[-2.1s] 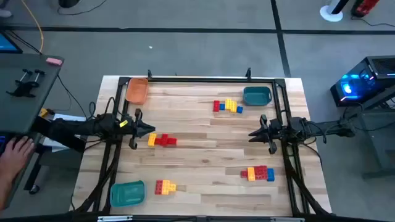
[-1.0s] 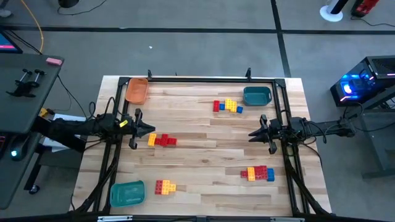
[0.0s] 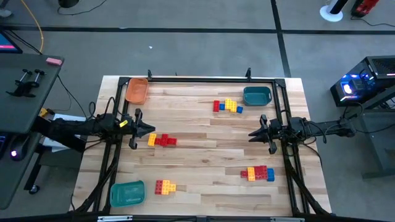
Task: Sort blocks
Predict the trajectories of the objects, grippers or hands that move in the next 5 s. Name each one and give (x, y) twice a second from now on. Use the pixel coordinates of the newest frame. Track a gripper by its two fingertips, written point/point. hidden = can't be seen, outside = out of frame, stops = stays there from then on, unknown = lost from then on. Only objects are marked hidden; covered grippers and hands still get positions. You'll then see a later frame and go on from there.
robot's left gripper: (155, 129)/(155, 130) (148, 116)/(147, 117) (154, 96)/(154, 96) (176, 82)/(176, 82) (161, 98)/(162, 99) (148, 140)/(156, 142) (146, 139)/(155, 141) (147, 139)/(148, 139) (155, 138)/(155, 138) stops
robot's right gripper: (248, 136)/(248, 136) (248, 136)/(248, 136) (248, 136)/(248, 136) (263, 104)/(263, 104) (252, 92)/(252, 92) (241, 87)/(241, 87) (236, 89)/(240, 87) stops

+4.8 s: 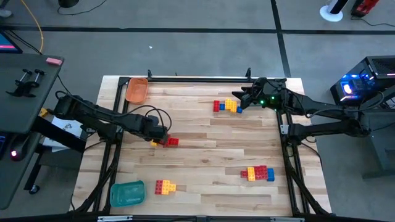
long yellow block: (154, 140) (154, 140) (154, 140) (151, 141) (151, 141) (152, 141) (152, 141) (152, 141) hidden (137, 93) hidden
robot's left gripper: (153, 135)/(158, 137) (155, 137)/(155, 137) (149, 137)/(149, 137) (148, 134)/(148, 134) (147, 139)/(153, 140) (145, 139)/(155, 141) (150, 142)/(154, 143) (151, 113)/(155, 114) (132, 86)/(136, 87) (132, 85)/(142, 87) (159, 122)/(167, 126)

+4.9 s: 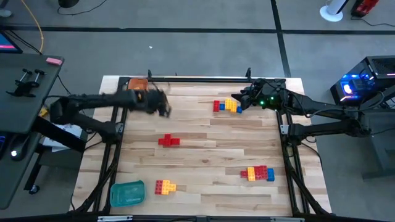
robot's left gripper: (156, 110)/(165, 113) (163, 139)/(164, 140) (161, 141)/(161, 141) (151, 143)/(151, 143) (149, 140)/(149, 146) (151, 138)/(151, 149) (154, 138)/(154, 149) (152, 144)/(152, 149) (166, 112)/(167, 115) (132, 81)/(136, 83) (130, 79)/(138, 82)

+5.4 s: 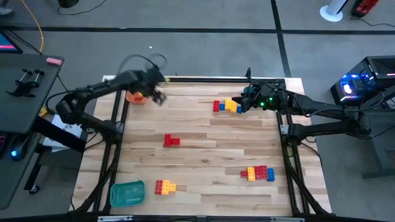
long red block: (167, 140) (167, 140) (167, 140) (167, 141) (167, 141) hidden hidden hidden (138, 97) stops
robot's left gripper: (153, 94)/(159, 99) (164, 126)/(172, 129) (164, 135)/(172, 137) (163, 138)/(171, 139) (165, 139)/(169, 140) (150, 105)/(154, 106) (127, 84)/(132, 84) (129, 85)/(141, 86) (167, 126)/(170, 136) (177, 134)/(175, 145) (176, 137)/(174, 147)

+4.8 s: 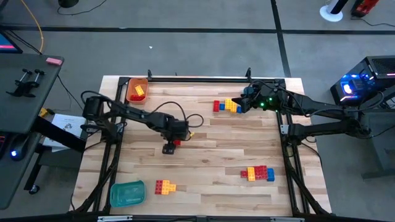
small red block: (177, 141) (178, 141) hidden hidden hidden hidden hidden (135, 91) stops
robot's left gripper: (176, 137)/(174, 147) (177, 138)/(176, 141) (148, 90)/(152, 91) (131, 85)/(137, 85) (139, 88)/(149, 90) (159, 143)/(165, 151) (156, 183)/(155, 191) (159, 182)/(159, 183) (159, 188)/(159, 188) (158, 187)/(158, 187) (161, 190)/(161, 190)
robot's right gripper: (236, 98)/(240, 96) (237, 98)/(241, 96) (237, 98)/(241, 96) (237, 98)/(241, 96) (237, 98)/(241, 96) (237, 98)/(241, 96) (235, 103)/(238, 100) (232, 128)/(232, 128) (231, 145)/(231, 145) stops

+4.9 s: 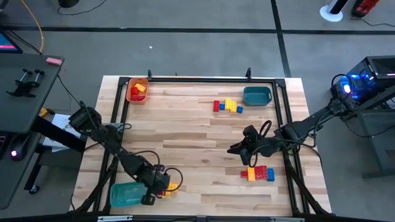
long red block: (160, 188) hidden hidden hidden (151, 150) hidden (157, 152) (163, 114) hidden hidden (139, 91)
robot's left gripper: (160, 191)/(160, 191) (157, 171)/(157, 171) (154, 160)/(154, 160) (145, 156)/(148, 158) (142, 153)/(153, 157) (145, 158)/(156, 160) (151, 158)/(155, 159) (163, 113)/(166, 114) (139, 82)/(143, 84) (135, 82)/(139, 83) (129, 83)/(140, 84)
robot's right gripper: (230, 148)/(230, 148) (230, 148)/(230, 148) (230, 148)/(230, 148) (230, 147)/(230, 147) (230, 147)/(230, 147) (230, 147)/(230, 147) (230, 147)/(230, 147) (224, 144)/(224, 144) (224, 133)/(224, 133) (217, 127)/(217, 127) (218, 116)/(218, 116)

